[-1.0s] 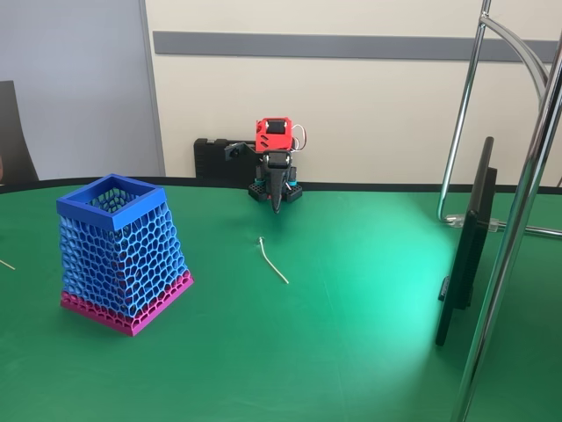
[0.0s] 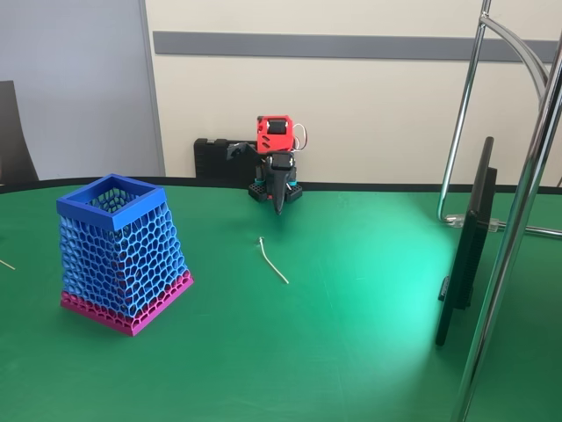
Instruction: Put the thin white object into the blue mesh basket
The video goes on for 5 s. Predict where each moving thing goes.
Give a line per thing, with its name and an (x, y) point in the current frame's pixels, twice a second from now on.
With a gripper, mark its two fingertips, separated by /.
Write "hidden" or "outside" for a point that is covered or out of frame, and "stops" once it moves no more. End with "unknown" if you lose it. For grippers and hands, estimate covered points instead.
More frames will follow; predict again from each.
thin white zip tie: (270, 263) (270, 263) (270, 263) (270, 263) (270, 263) (270, 263) (270, 263) (270, 262) (270, 262) (264, 261) (255, 248)
black robot gripper: (278, 215)/(278, 212) (277, 212)/(279, 211) (275, 210)/(279, 209) (266, 219)/(273, 218) (261, 229)/(272, 229) (259, 235)/(270, 235) (257, 241)/(267, 241) (255, 245)/(266, 245) (254, 247)/(264, 247) (254, 248)/(261, 248) (252, 244)/(256, 243)

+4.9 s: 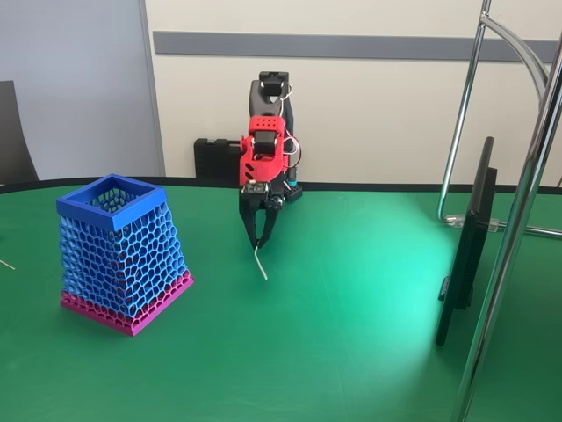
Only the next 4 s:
thin white zip tie: (259, 260) (239, 201) (195, 186) (152, 171) (126, 162) hidden hidden hidden hidden
black robot gripper: (255, 249)/(259, 248) (241, 223)/(246, 223) (202, 194)/(200, 189) (164, 164)/(154, 156) (141, 143)/(125, 130) (141, 136)/(121, 118) (172, 150)/(155, 134) (222, 178)/(215, 169) (273, 206)/(274, 203)

